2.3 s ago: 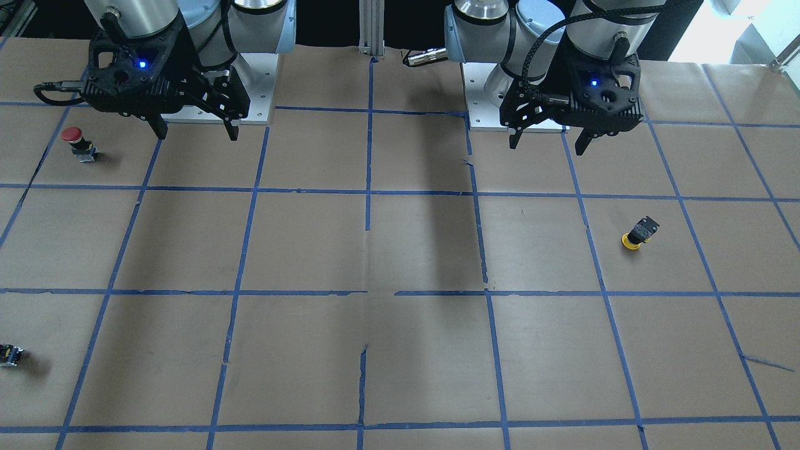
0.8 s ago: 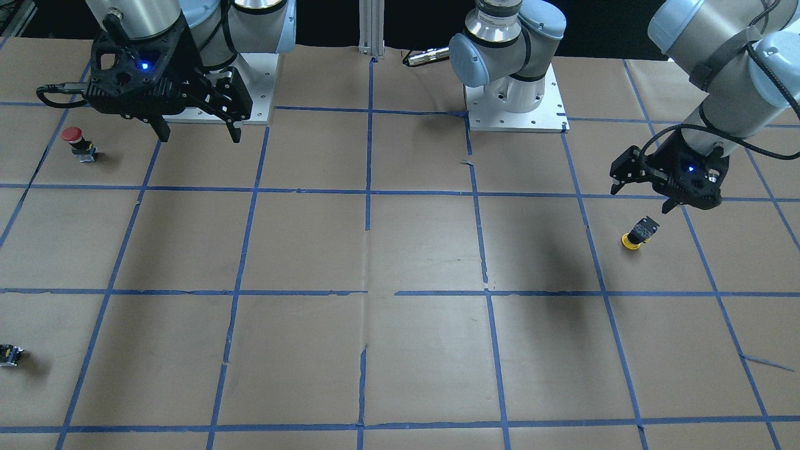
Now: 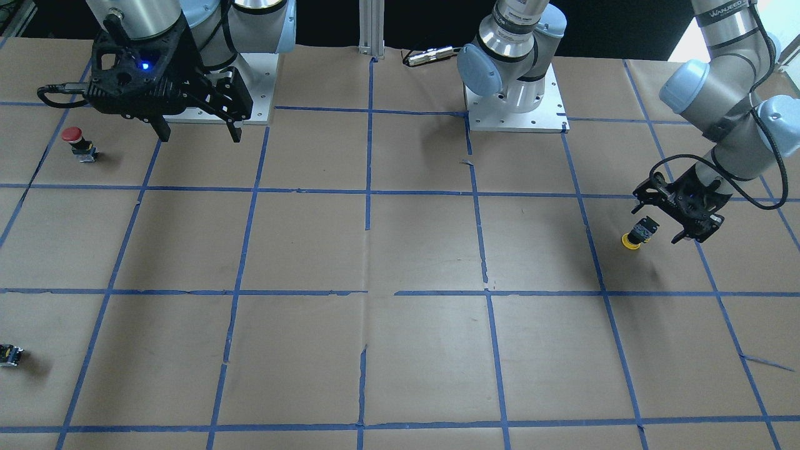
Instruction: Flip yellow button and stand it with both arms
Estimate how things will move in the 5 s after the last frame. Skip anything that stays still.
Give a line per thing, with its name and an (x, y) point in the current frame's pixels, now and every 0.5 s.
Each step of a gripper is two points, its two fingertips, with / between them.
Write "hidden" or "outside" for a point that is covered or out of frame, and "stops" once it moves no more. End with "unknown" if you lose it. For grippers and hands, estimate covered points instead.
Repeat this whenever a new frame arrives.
yellow push button: (640, 234) (640, 234) (641, 235) (629, 231) (550, 197) (471, 164) (402, 134) (360, 115) (348, 108) (336, 101) (328, 96)
robot's left gripper: (671, 239)/(634, 212) (659, 241)/(630, 217) (653, 238)/(634, 222) (650, 234)/(635, 221) (588, 207)/(576, 192) (489, 170)/(483, 153) (406, 136)/(404, 116) (370, 121)/(370, 100) (343, 107)/(345, 85) stops
robot's right gripper: (238, 139)/(174, 139) (238, 139)/(174, 139) (239, 139)/(174, 139) (238, 139)/(174, 139) (228, 139)/(163, 138) (228, 133)/(167, 134) (255, 112)/(213, 113) (237, 94)/(219, 86) (270, 105)/(264, 83) (301, 105)/(292, 76) (322, 93)/(308, 66)

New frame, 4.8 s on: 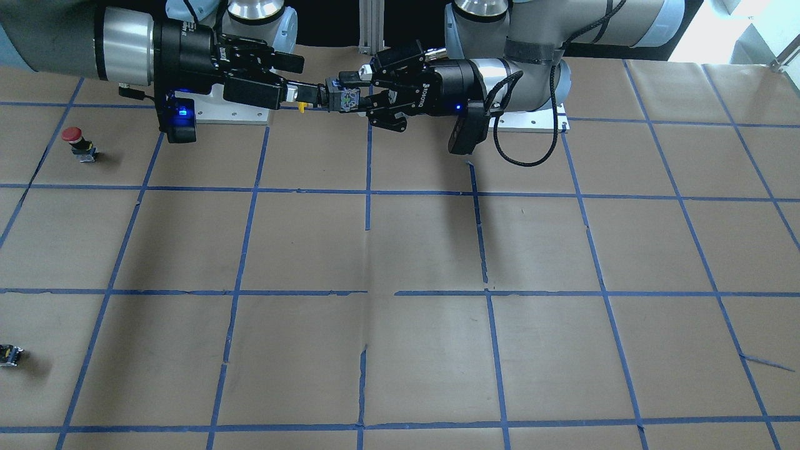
yellow push button: (329, 96) (326, 94) (324, 93) (309, 93) (295, 93) (280, 94) (220, 100) (158, 111) (106, 139) (54, 157) (42, 186)
robot's left gripper: (338, 103)/(340, 81) (337, 103)/(339, 81) (335, 98)/(337, 76) (334, 96)/(336, 73) (340, 103)/(342, 59) (368, 113)/(367, 66) (441, 163)/(430, 125) (503, 198)/(475, 168) (560, 206)/(516, 185) (551, 189)/(497, 177) (525, 173)/(469, 165)
robot's right gripper: (318, 93)/(305, 66) (323, 95)/(309, 68) (324, 99)/(310, 74) (327, 94)/(318, 78) (323, 90)/(317, 80) (289, 99)/(279, 93) (231, 93)/(214, 97) (181, 110)/(161, 121) (119, 141)/(102, 156) (68, 157)/(56, 173) (45, 187)/(40, 202)

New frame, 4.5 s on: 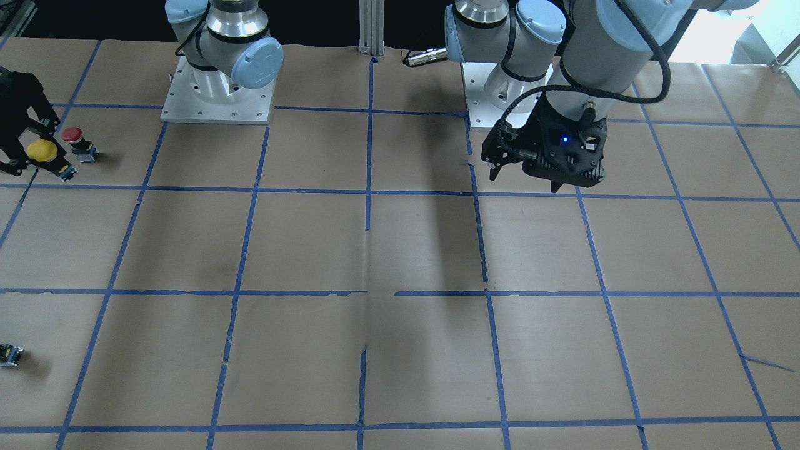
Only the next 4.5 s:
yellow push button: (50, 159) (41, 188) (33, 218) (47, 223) stops
robot's left gripper: (550, 187)/(495, 176) (523, 172)/(467, 165) (517, 170)/(460, 162) (518, 172)/(461, 164) (521, 172)/(463, 164) (522, 171)/(464, 163) (537, 168)/(477, 161) (551, 168)/(490, 160) stops
robot's right gripper: (67, 158)/(55, 174) (44, 189)/(39, 205) (42, 214)/(37, 227) (55, 221)/(51, 235) (45, 210)/(28, 244) outside (17, 167)/outside (146, 135)/(86, 171) (217, 121)/(152, 137) (236, 113)/(173, 115)

